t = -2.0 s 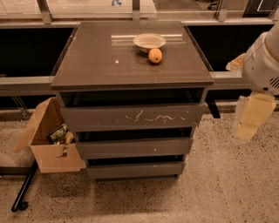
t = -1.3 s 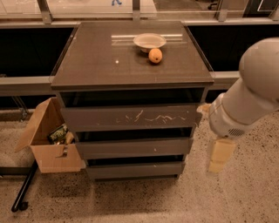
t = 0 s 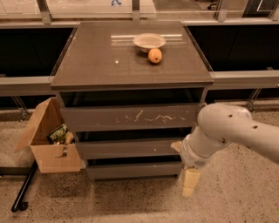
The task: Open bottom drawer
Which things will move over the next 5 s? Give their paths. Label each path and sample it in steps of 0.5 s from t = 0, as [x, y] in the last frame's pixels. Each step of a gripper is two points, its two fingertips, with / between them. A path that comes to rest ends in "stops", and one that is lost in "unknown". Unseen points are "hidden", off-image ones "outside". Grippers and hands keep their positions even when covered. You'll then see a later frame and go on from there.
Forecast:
robot gripper with yellow fingers: [171, 145]/[186, 196] [163, 156]/[176, 201] [159, 166]/[171, 206] [155, 168]/[165, 206] [154, 167]/[165, 203] [156, 164]/[168, 198] [159, 159]/[170, 193] [159, 160]/[169, 194] [159, 161]/[167, 194] [158, 160]/[165, 193] [155, 158]/[161, 191]

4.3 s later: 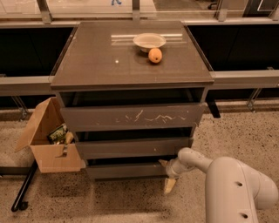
grey cabinet drawer: [135, 169] [135, 169] [135, 169] [135, 169] [135, 170] [135, 174] [136, 176] [136, 175] stops
robot gripper with yellow fingers: [159, 160]/[166, 193] [156, 159]/[162, 191] [154, 159]/[158, 189] [152, 160]/[154, 185] [151, 162]/[151, 179] [150, 170]/[151, 180] [150, 173]/[151, 181] [150, 172]/[151, 179] [150, 165]/[154, 186] [150, 161]/[156, 194] [148, 164]/[154, 197]

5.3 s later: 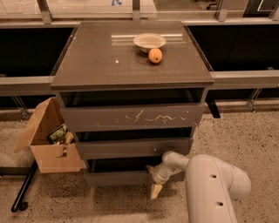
grey cabinet drawer: [136, 173] [136, 176] [136, 178] [136, 180] [136, 181] [136, 181] [136, 181] [136, 181] [136, 181] [136, 183] [136, 189]
robot gripper with yellow fingers: [146, 166]/[152, 199] [145, 171]/[148, 190] [146, 176]/[147, 188] [147, 182]/[148, 189] [147, 183]/[148, 190] [146, 174]/[151, 197] [145, 168]/[155, 205] [145, 174]/[154, 209] [144, 181]/[153, 213] [145, 187]/[150, 208] [146, 198]/[150, 210]

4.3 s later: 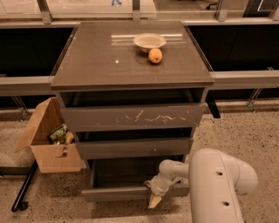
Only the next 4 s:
grey cabinet drawer: [136, 182] [136, 187] [136, 188] [136, 188] [137, 189] stops
robot gripper with yellow fingers: [144, 183]/[150, 208] [146, 194]/[150, 209] [146, 197]/[149, 208] [146, 196]/[149, 208] [146, 199]/[149, 210] [146, 199]/[148, 211] [146, 200]/[150, 217] [148, 202]/[155, 221] [155, 202]/[166, 221]

